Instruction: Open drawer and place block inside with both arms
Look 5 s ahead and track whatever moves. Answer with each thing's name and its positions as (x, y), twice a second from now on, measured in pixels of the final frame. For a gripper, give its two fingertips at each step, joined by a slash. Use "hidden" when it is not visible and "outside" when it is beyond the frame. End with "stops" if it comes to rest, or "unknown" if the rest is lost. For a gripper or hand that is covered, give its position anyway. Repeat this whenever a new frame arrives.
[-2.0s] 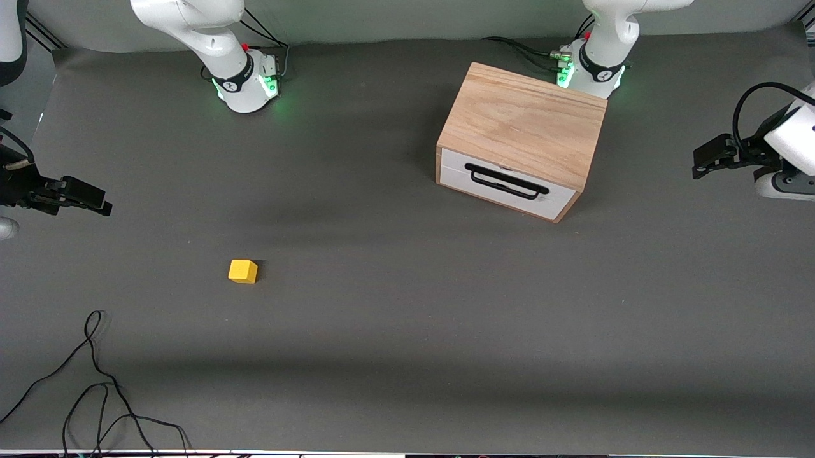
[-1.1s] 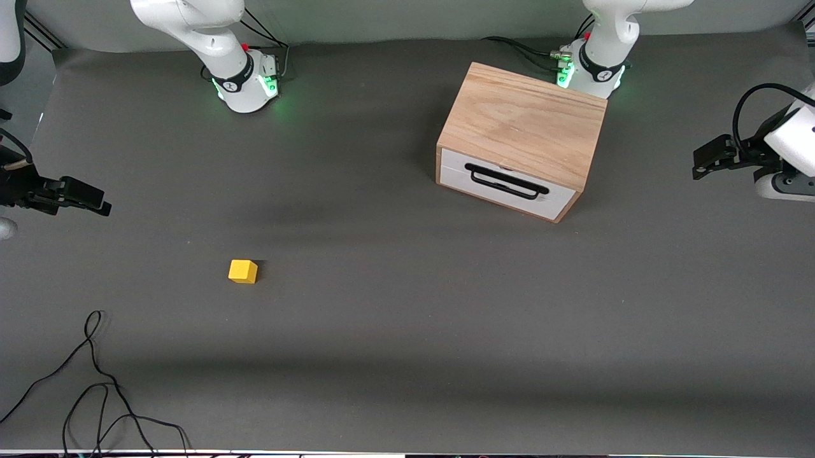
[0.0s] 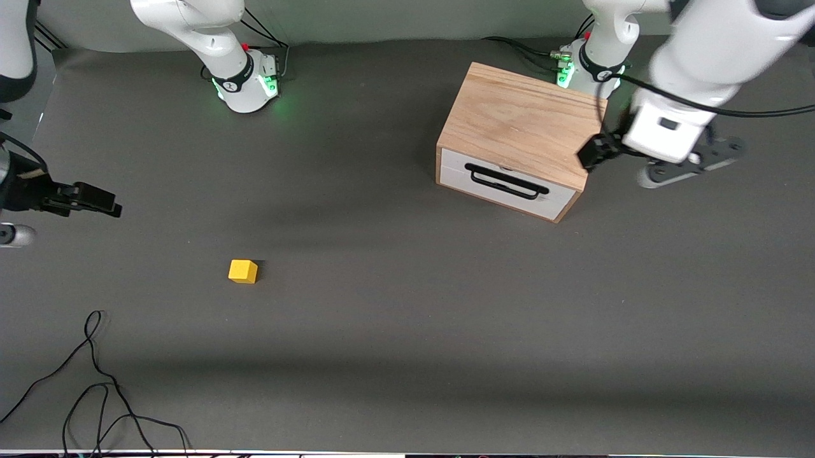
yellow block: (243, 271) (243, 271) (243, 271) (243, 271) (244, 270) (245, 270) (248, 270) (251, 271) (227, 273) (186, 276) (171, 262)
white-fronted wooden drawer with black handle: (516, 159) (516, 159) (516, 159) (516, 159) (516, 159) (516, 159) (516, 159) (516, 159) (512, 167) (506, 180) (502, 189)
robot's left gripper: (586, 167)/(634, 150) (515, 174)/(543, 137) (486, 186)/(503, 145) (485, 203)/(500, 165) (484, 205)/(501, 171) (486, 212)/(503, 180) (488, 217)/(505, 185) (488, 220)/(504, 188) (483, 233)/(499, 201) (476, 252)/(492, 219) (472, 264)/(488, 231)
robot's right gripper: (73, 212)/(119, 212) (146, 239)/(188, 236) (179, 262)/(216, 260) (201, 270)/(235, 268) (216, 276)/(249, 275) (237, 279)/(268, 277) (236, 274)/(267, 272) (243, 271)/(266, 269) (232, 277)/(252, 275) (184, 278)/(207, 276) (140, 237)/(166, 234)

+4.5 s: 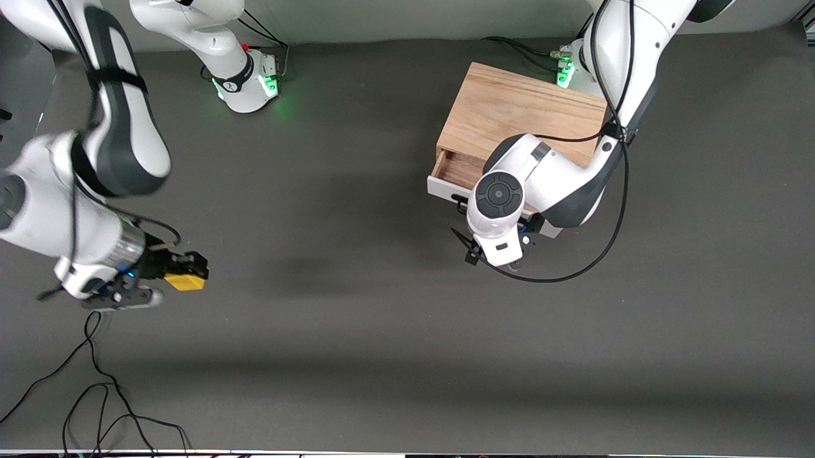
yellow block: (186, 276) (171, 262) (156, 247) (150, 239) (154, 238) (207, 233) (318, 223) (416, 195) (453, 184) (460, 194) (461, 200)
white-fronted wooden drawer with black handle: (506, 181) (502, 190) (498, 199) stops
robot's left gripper: (476, 252)/(492, 220) (472, 264)/(488, 231) (466, 275)/(482, 242) (463, 285)/(479, 253) (500, 300)/(518, 264) (593, 246)/(628, 215) (672, 195)/(721, 180) (684, 177)/(737, 175) (687, 174)/(741, 174) (686, 177)/(740, 176) (682, 179)/(735, 180)
robot's right gripper: (183, 278)/(206, 275) (139, 237)/(165, 234) (146, 242)/(172, 238) (148, 242)/(174, 238) (148, 242)/(174, 238) (190, 235)/(216, 233) (313, 221)/(339, 224) (409, 195)/(432, 202) (444, 172)/(466, 180) (450, 190)/(469, 200) (454, 198)/(472, 208)

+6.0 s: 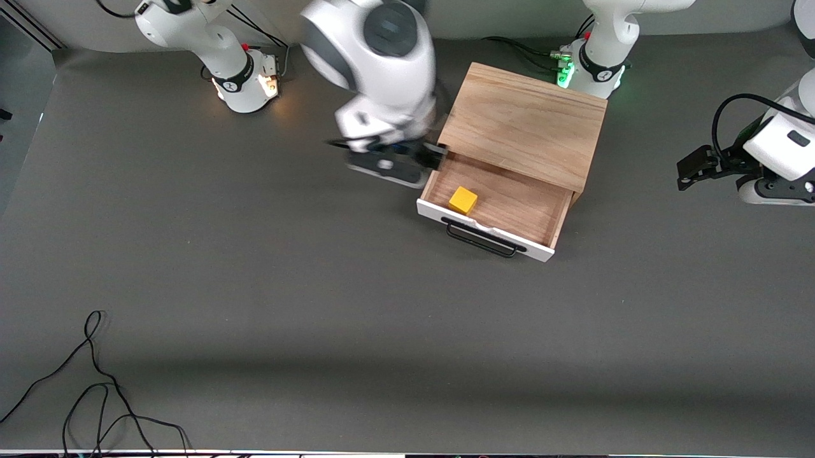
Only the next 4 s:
robot's right gripper: (391, 161)/(422, 170) (202, 171)/(244, 172) (102, 217)/(145, 214) (110, 222)/(154, 219) (104, 223)/(148, 219) (78, 211)/(117, 208) (81, 203)/(125, 199) (78, 204)/(129, 198) (81, 209)/(132, 204)

